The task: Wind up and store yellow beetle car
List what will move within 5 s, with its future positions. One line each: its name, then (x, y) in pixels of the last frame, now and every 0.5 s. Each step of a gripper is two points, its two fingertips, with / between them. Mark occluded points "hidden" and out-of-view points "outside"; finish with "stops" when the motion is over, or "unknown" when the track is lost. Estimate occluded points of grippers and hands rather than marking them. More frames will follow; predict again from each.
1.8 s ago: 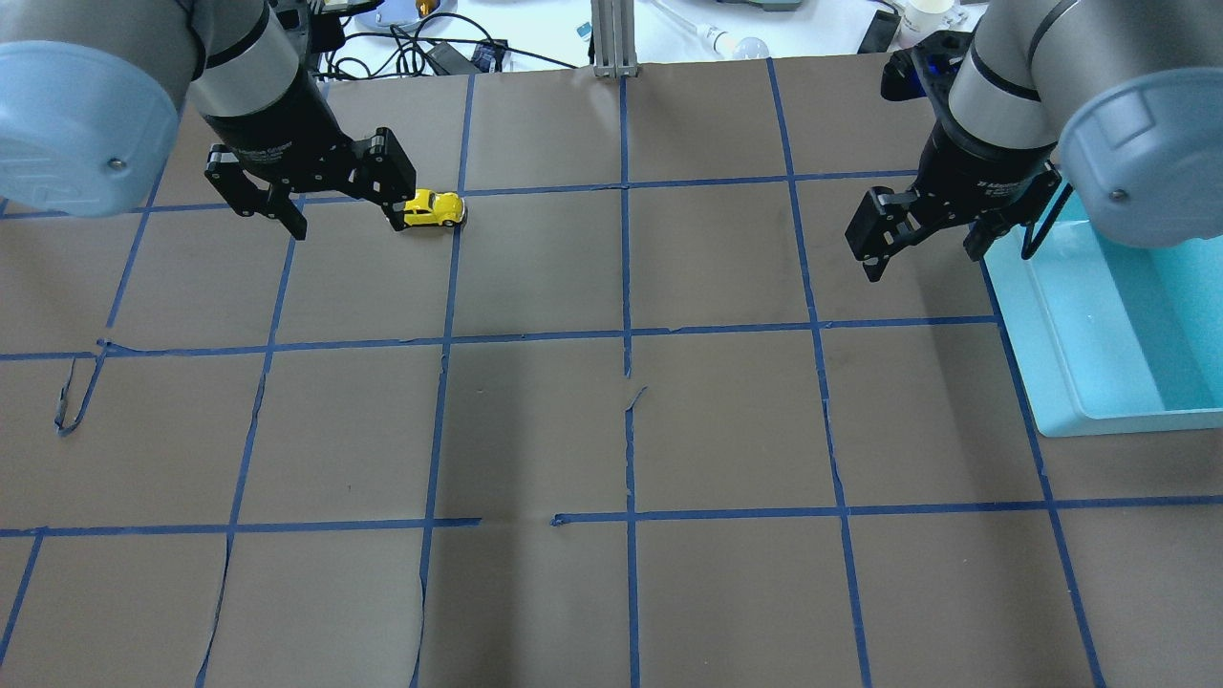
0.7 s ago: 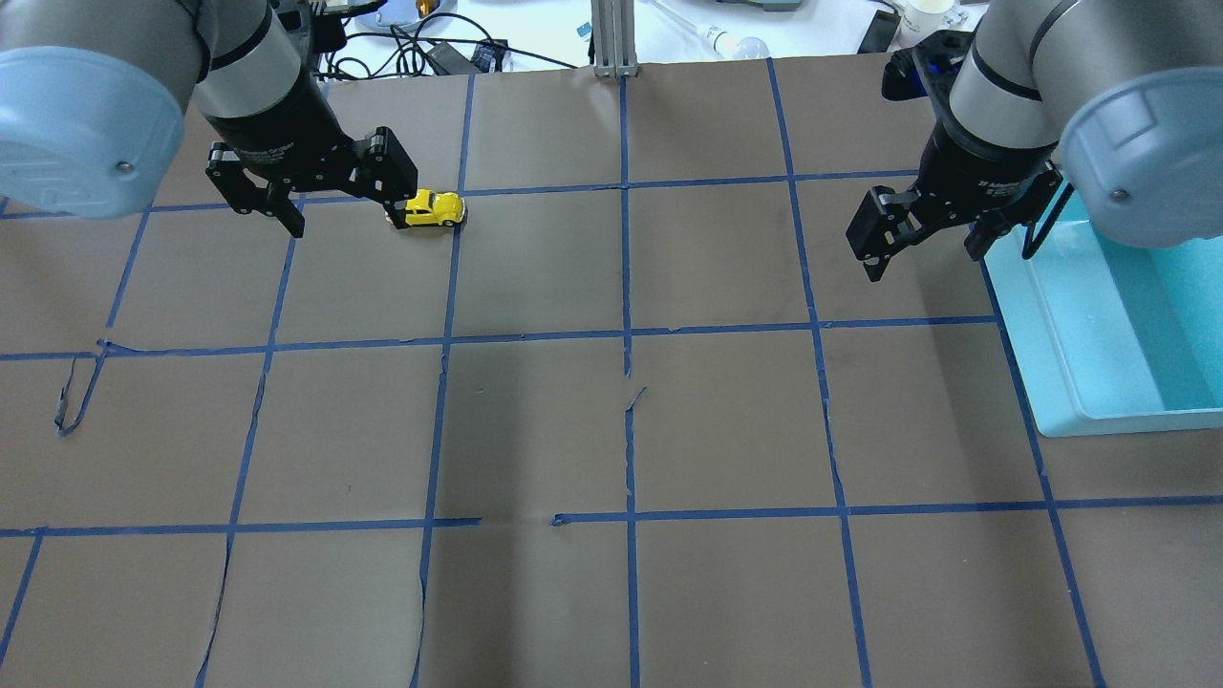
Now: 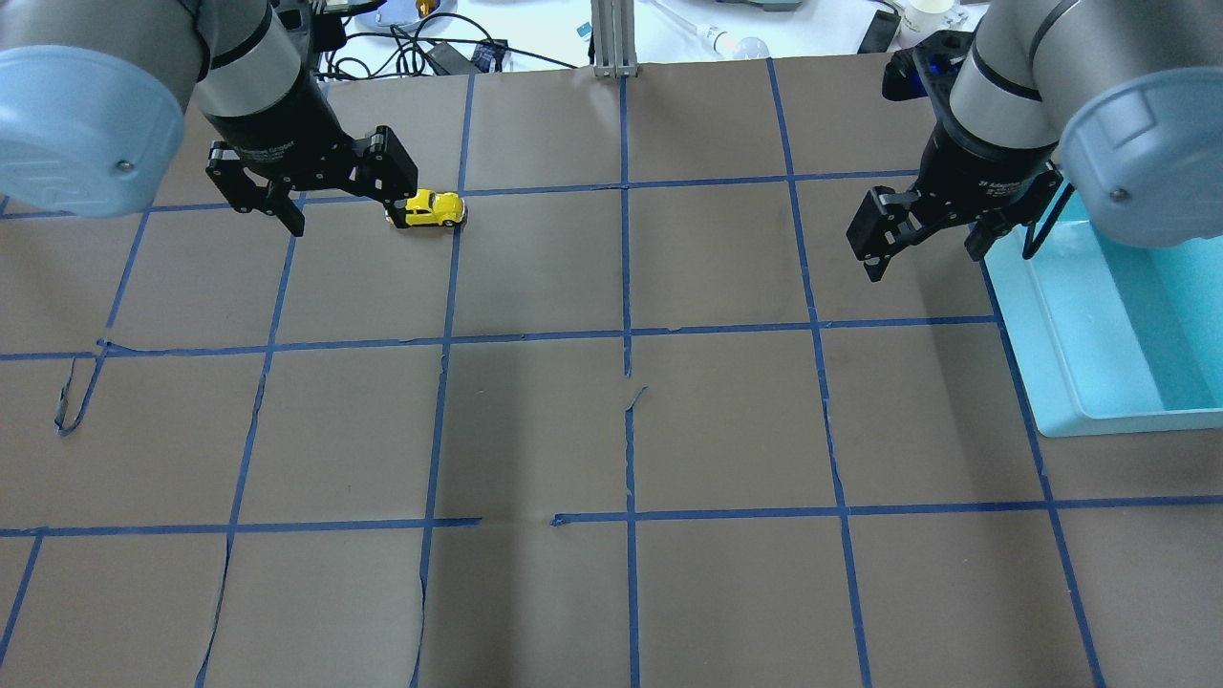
robot's left gripper: (307, 229)/(398, 220) (307, 229)/(398, 220) (306, 229)/(398, 222) (318, 218)/(402, 226) (369, 175)/(420, 216) (411, 163)/(423, 218) (429, 157)/(420, 205) (434, 167)/(422, 214) (421, 174)/(411, 222) stops

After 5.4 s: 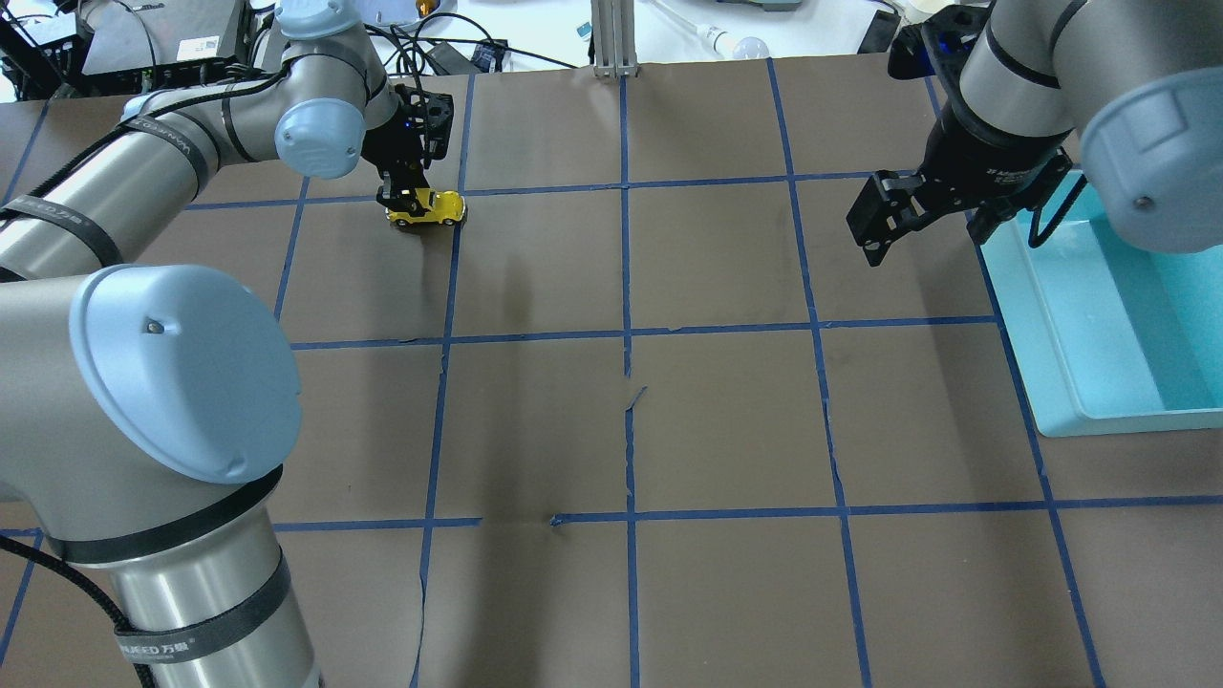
yellow beetle toy car: (426, 210) (420, 210) (414, 210) (400, 211) (380, 211) (360, 212) (376, 211) (404, 211) (506, 210) (669, 208) (807, 206)
robot's left gripper: (423, 190)/(418, 214) (423, 194)/(419, 215) (418, 196)/(414, 217) (394, 197)/(390, 218) (368, 198)/(363, 219) (354, 199)/(349, 220) (353, 199)/(347, 220) (354, 188)/(343, 228) (354, 185)/(342, 229) (350, 177)/(343, 222) (324, 142)/(340, 185)
robot's right gripper: (873, 258)/(969, 239) (874, 260)/(968, 241) (874, 260)/(969, 241) (874, 261)/(969, 242) (873, 263)/(969, 247) (873, 260)/(973, 247) (865, 266)/(965, 254) (870, 281)/(968, 267) stops

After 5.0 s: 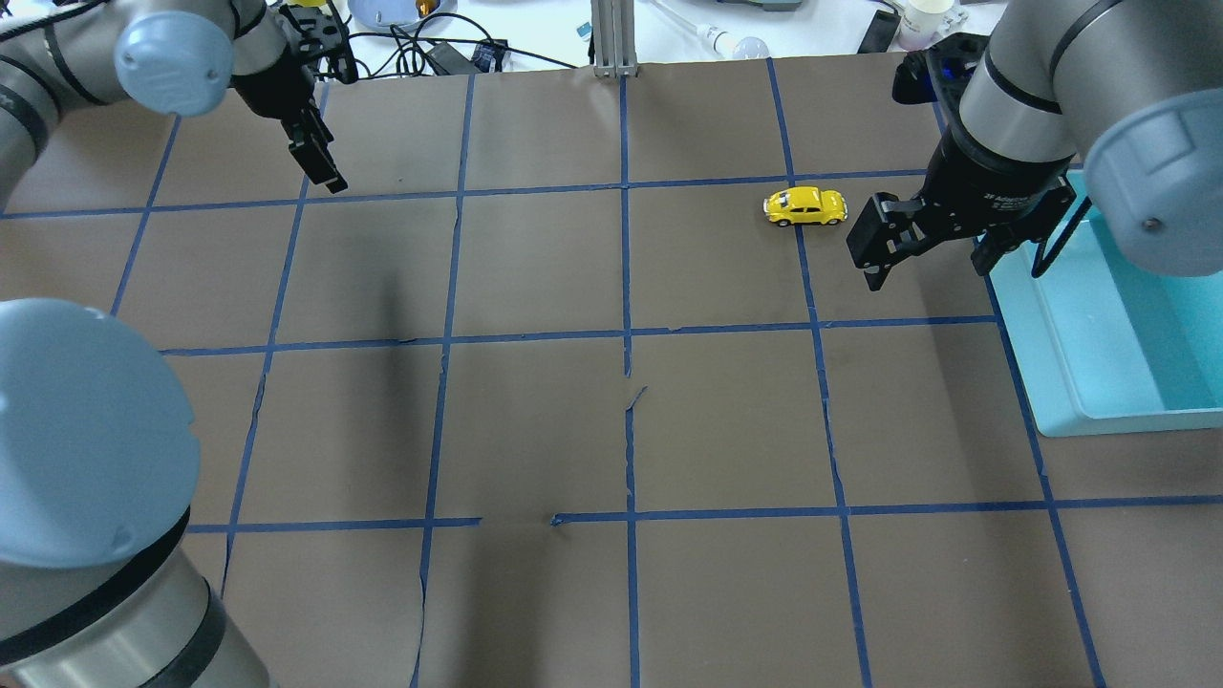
yellow beetle toy car: (804, 206) (848, 206) (852, 206) (852, 206) (852, 206) (852, 206) (856, 207) (861, 207) (899, 195) (1011, 189) (1124, 239)
robot's left gripper: (328, 146)/(341, 189) (284, 92)/(346, 121) (292, 137)/(383, 134) (282, 236)/(379, 233) (276, 239)/(372, 235) (274, 230)/(371, 227) (273, 227)/(368, 226) (271, 222)/(367, 222) stops
robot's right gripper: (875, 282)/(972, 268) (888, 278)/(985, 261) (864, 244)/(936, 207) (867, 230)/(895, 169) (852, 220)/(857, 158) (851, 215)/(850, 157) (844, 224)/(845, 170) (859, 226)/(860, 199) (879, 211)/(880, 183) (1010, 202)/(1010, 172) (1137, 268)/(1133, 240)

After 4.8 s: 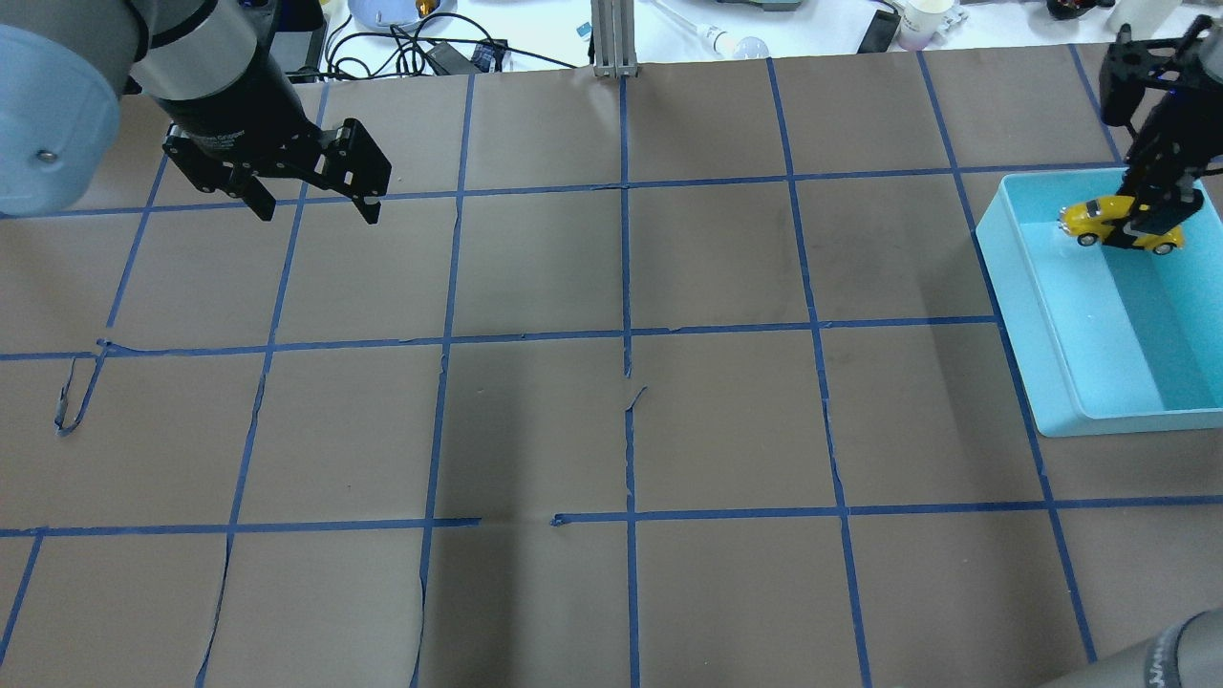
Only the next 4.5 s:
yellow beetle toy car: (1122, 224) (1127, 268) (1118, 290) (1099, 298) (1083, 306) stops
robot's right gripper: (1115, 242)/(1113, 214) (1142, 294)/(1133, 265) (1130, 300)/(1119, 272) (1121, 303)/(1108, 275) (1107, 302)/(1092, 255) (1153, 284)/(1150, 224) (1149, 254)/(1204, 210) (1030, 207)/(1122, 192) (899, 207)/(999, 204) (871, 223)/(975, 225)

